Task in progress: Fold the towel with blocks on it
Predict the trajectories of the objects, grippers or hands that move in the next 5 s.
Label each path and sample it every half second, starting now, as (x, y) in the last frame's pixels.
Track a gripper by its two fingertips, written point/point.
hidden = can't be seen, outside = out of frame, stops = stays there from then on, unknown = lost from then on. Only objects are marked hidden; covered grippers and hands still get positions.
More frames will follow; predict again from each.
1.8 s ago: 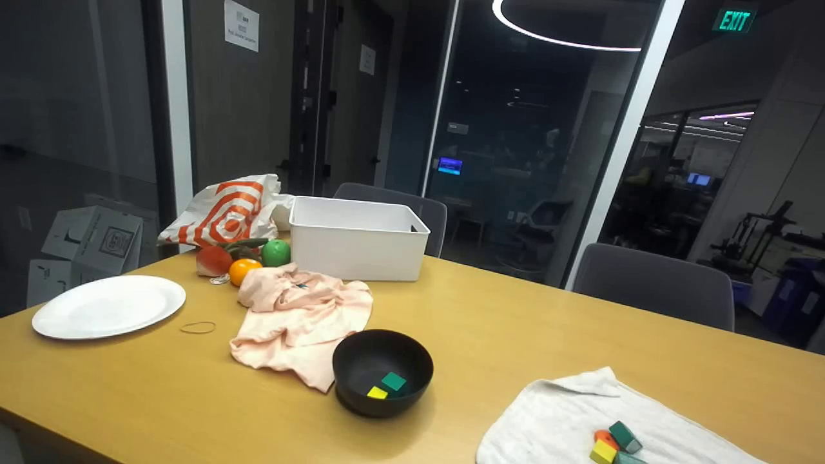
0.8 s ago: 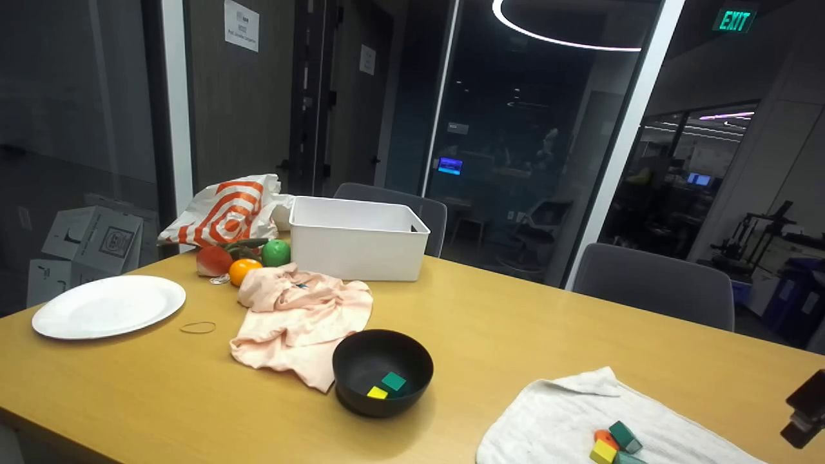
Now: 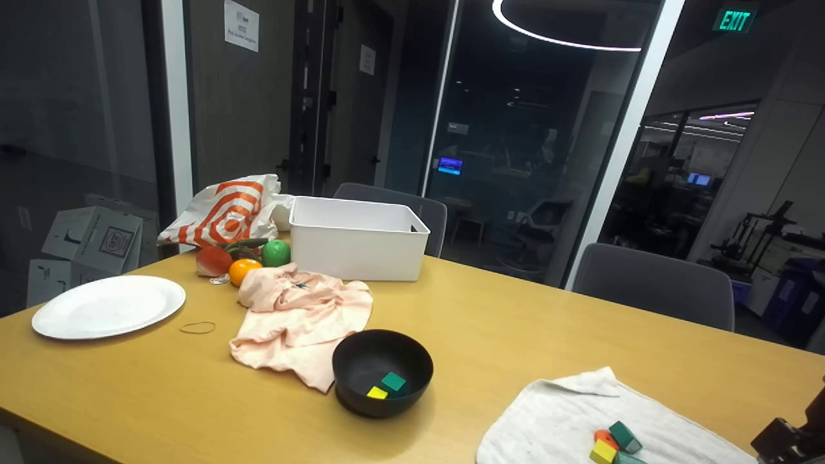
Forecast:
white towel: (614, 436) (614, 436) (614, 436) (614, 436) (614, 436) (615, 435) (630, 433) (611, 431) (579, 430) (571, 429) (571, 429)
gripper: outside outside outside outside outside outside (767, 442)/(760, 439) (704, 383)/(700, 380) (653, 410)/(650, 409) (653, 433)/(645, 430) (652, 418)/(640, 419)

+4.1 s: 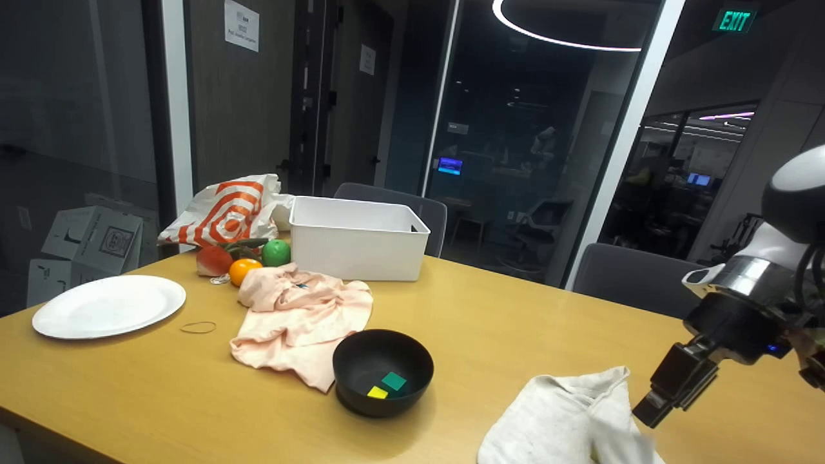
white towel: (571, 429) (571, 429) (571, 429) (571, 429) (571, 429) (571, 429) (571, 429) (572, 429) (574, 429) (576, 429) (589, 423)
gripper: (647, 423)/(643, 422) (663, 430)/(652, 426) (650, 418)/(638, 420) (607, 413)/(595, 422) (526, 408)/(511, 445) (513, 437)/outside (512, 442)/outside (507, 449)/outside (503, 458)/outside (506, 461)/outside (544, 424)/(544, 430)

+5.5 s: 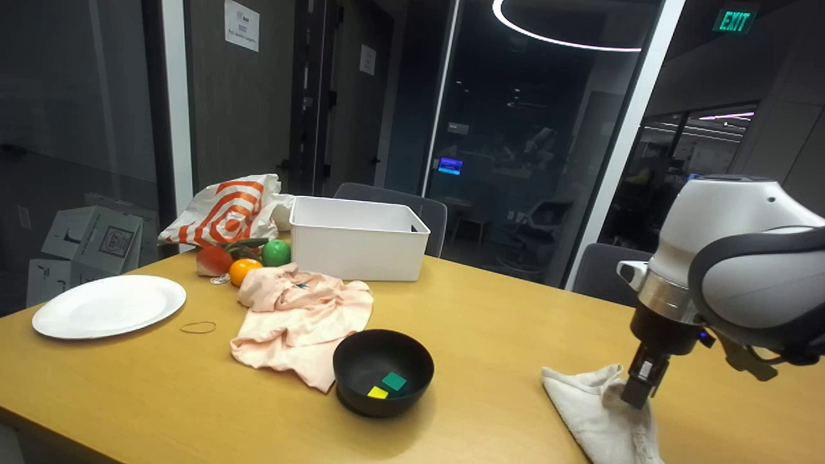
white towel: (607, 419) (620, 426) (620, 425) (619, 424) (619, 424) (619, 424) (619, 424) (619, 424) (619, 424) (620, 424) (634, 423)
gripper: (632, 400)/(630, 404) (689, 441)/(685, 451) (709, 436)/(693, 459) outside outside outside outside outside outside outside outside

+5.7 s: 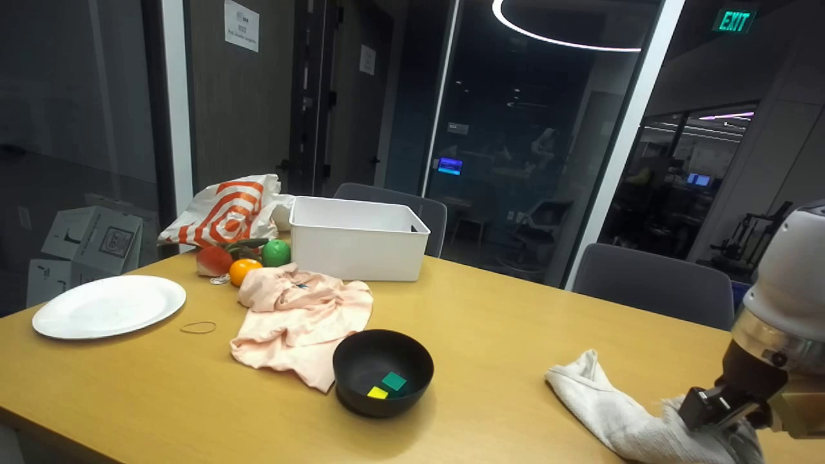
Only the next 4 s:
white towel: (655, 421) (631, 413) (608, 404) (592, 396) stops
gripper: (726, 437)/(725, 437) (662, 396)/(661, 396) (616, 357)/(616, 357) (587, 373)/(587, 373) (602, 373)/(584, 382) (604, 355)/(565, 372) (617, 388)/(577, 401) (630, 374)/(589, 385) (650, 374)/(607, 388)

